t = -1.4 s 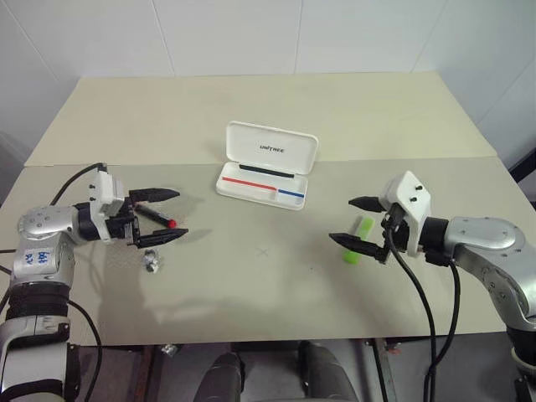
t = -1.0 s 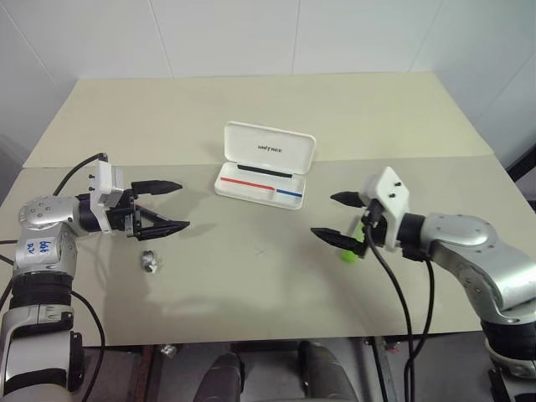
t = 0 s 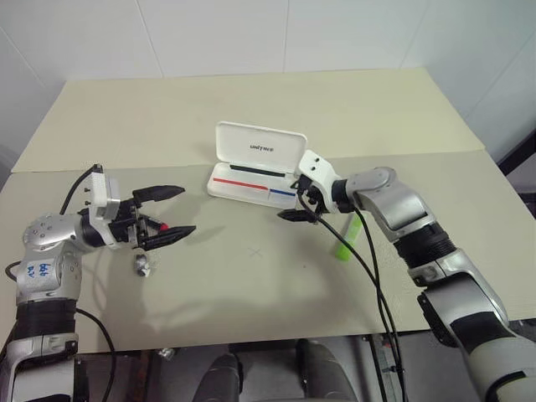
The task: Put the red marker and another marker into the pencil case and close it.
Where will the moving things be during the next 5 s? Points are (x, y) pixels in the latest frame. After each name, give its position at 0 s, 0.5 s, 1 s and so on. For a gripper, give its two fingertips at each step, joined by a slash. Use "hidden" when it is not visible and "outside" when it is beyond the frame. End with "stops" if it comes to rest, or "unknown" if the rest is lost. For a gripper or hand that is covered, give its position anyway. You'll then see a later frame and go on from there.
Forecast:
white pencil case: (258, 166) (257, 166) (256, 167) (259, 177) (252, 215) (258, 226) (263, 227) stops
left gripper: (185, 189)/(197, 227) (181, 188)/(194, 226) (176, 187)/(191, 225) (178, 186)/(194, 224) (189, 187)/(203, 227) (194, 187)/(207, 225) (197, 186)/(210, 224) (194, 185)/(208, 223) (173, 185)/(189, 218) (174, 194)/(178, 228) (162, 211)/(160, 243)
right gripper: (291, 186)/(277, 215) (285, 188)/(275, 212) (280, 190)/(274, 209) (280, 211)/(278, 220) (288, 247)/(286, 257) (295, 257)/(293, 267) (295, 247)/(296, 281) (299, 227)/(297, 268) (321, 203)/(310, 244) (338, 200)/(323, 240) (354, 203)/(334, 240)

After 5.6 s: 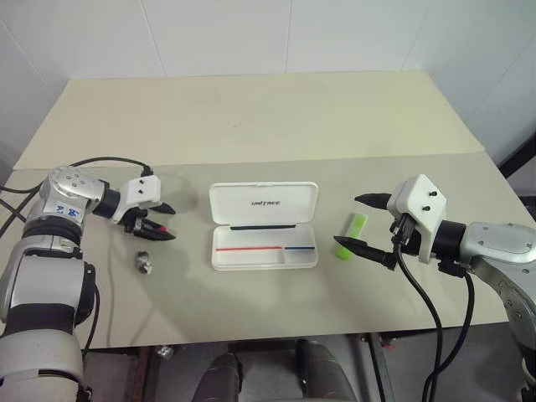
red and black marker: (143, 216) (143, 215) (143, 215) (143, 215) (143, 215) (143, 215) (139, 220) (172, 169) (250, 136) (269, 198) (273, 221)
left gripper: (176, 213)/(176, 238) (176, 217)/(175, 223) (177, 204)/(177, 225) (170, 202)/(170, 228) (166, 205)/(166, 230) (162, 209)/(162, 232) (161, 211)/(162, 221) (187, 156)/(190, 165) (270, 117)/(270, 127) (293, 187)/(293, 199) (296, 214)/(297, 226)
right gripper: (354, 199)/(333, 237) (356, 198)/(335, 237) (358, 195)/(337, 234) (355, 197)/(336, 238) (354, 201)/(335, 242) (352, 204)/(333, 247) (354, 201)/(336, 243) (364, 214)/(348, 258) (368, 204)/(349, 250) (373, 213)/(353, 256) (371, 214)/(349, 256)

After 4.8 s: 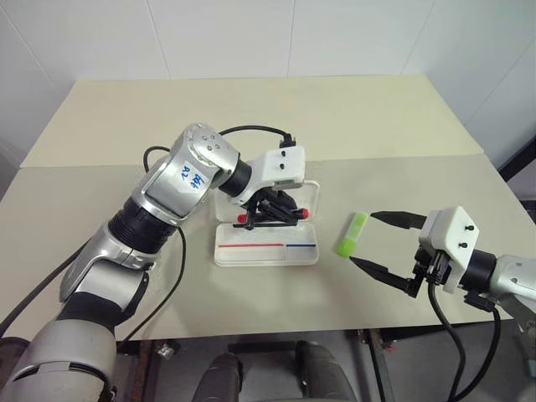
red and black marker: (273, 217) (272, 226) (277, 231) (280, 234) (279, 234) (280, 234) (280, 234) (278, 234) stops
green highlighter: (353, 234) (354, 235) (356, 236) (357, 237) (356, 237) (357, 237) (358, 238) (356, 236) (368, 213) (348, 155) (289, 184)
left gripper: (296, 209)/(297, 223) (295, 220)/(296, 231) (296, 219)/(298, 240) (302, 218)/(302, 250) (294, 214)/(288, 255) (258, 201)/(247, 245) (230, 188)/(221, 232) (224, 186)/(216, 229) (226, 178)/(219, 225) (220, 171)/(214, 219) (199, 178)/(196, 222)
right gripper: (370, 214)/(349, 257) (371, 213)/(349, 255) (372, 213)/(350, 255) (374, 217)/(352, 256) (374, 221)/(349, 249) (372, 218)/(344, 234) (374, 217)/(346, 228) (362, 222)/(338, 231) (368, 203)/(350, 210) (347, 142)/(330, 155) (286, 174)/(276, 190)

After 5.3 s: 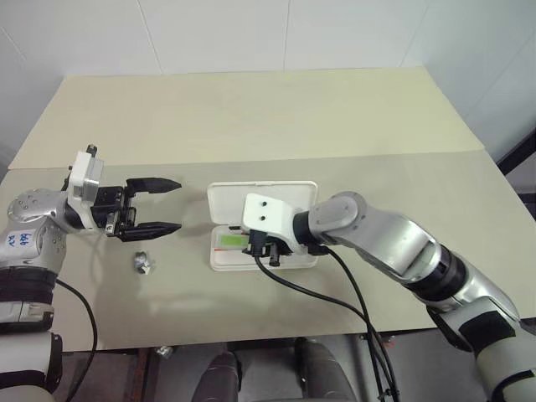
white pencil case: (263, 226) (262, 225) (262, 225) (262, 225) (263, 225) (264, 225) (264, 225) (267, 225) (274, 223) stops
green highlighter: (249, 242) (245, 247) (248, 253) (249, 255) (250, 255) (252, 255) (253, 255) (255, 255) (261, 254) stops
small gray eraser: (142, 263) (142, 263) (142, 263) (142, 263) (142, 263) (143, 263) (144, 261) (147, 259) (157, 250) (194, 209) (258, 194)
left gripper: (182, 185)/(182, 226) (183, 198)/(181, 240) (181, 197)/(180, 240) (183, 198)/(183, 240) (181, 202)/(185, 242) (176, 207)/(187, 241) (150, 220)/(181, 236) (117, 251)/(158, 256) (144, 247)/(174, 252) (194, 206)/(204, 210) (260, 188)/(264, 201)
right gripper: (245, 237)/(242, 250) (242, 240)/(240, 255) (241, 239)/(239, 264) (238, 233)/(236, 272) (249, 225)/(245, 265) (266, 218)/(259, 259) (297, 218)/(290, 258) (299, 219)/(294, 257) (303, 218)/(298, 256) (338, 218)/(328, 259) (364, 221)/(352, 264)

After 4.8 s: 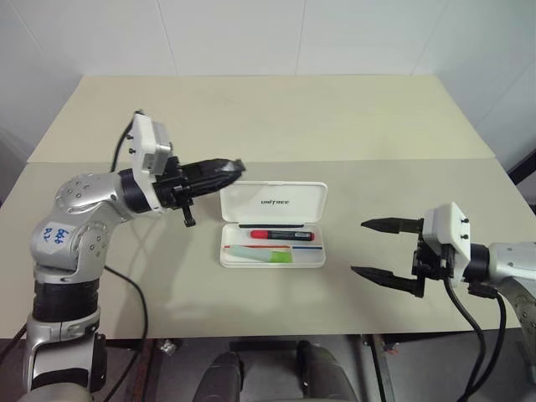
white pencil case: (273, 224) (273, 224) (272, 224) (272, 224) (272, 224) (272, 224) (272, 224) (273, 224) (273, 226) (272, 234) (272, 237)
small gray eraser: (232, 168) (297, 234) (314, 247) (307, 249) (305, 250) (305, 250) (305, 250) (305, 250) (305, 250) (305, 250) hidden
left gripper: (235, 163)/(241, 173) (296, 226)/(297, 242) (317, 241)/(321, 253) (312, 238)/(314, 254) (313, 228)/(318, 257) (308, 191)/(313, 227) (281, 151)/(282, 168) (252, 159)/(252, 162) (233, 184)/(233, 189) (240, 202)/(237, 207) (256, 210)/(255, 215)
right gripper: (361, 224)/(351, 268) (369, 216)/(353, 258) (383, 219)/(362, 260) (384, 218)/(362, 257) (384, 215)/(362, 254) (380, 209)/(358, 249) (377, 205)/(355, 245) (376, 197)/(353, 237) (376, 195)/(357, 237) (378, 192)/(366, 241) (376, 190)/(367, 239)

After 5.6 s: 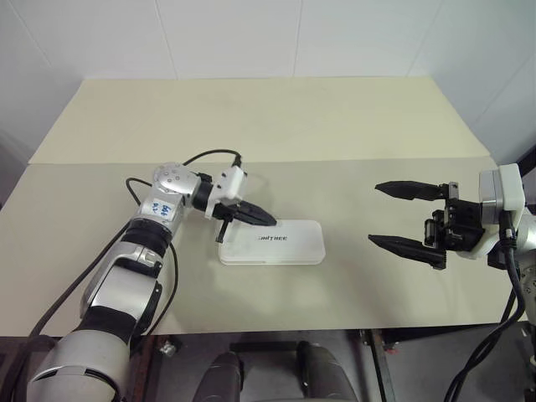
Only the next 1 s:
left gripper: (276, 220)/(276, 224) (252, 209)/(250, 238) (237, 202)/(234, 240)
right gripper: (374, 187)/(368, 237) (375, 184)/(368, 231) (378, 174)/(368, 219)

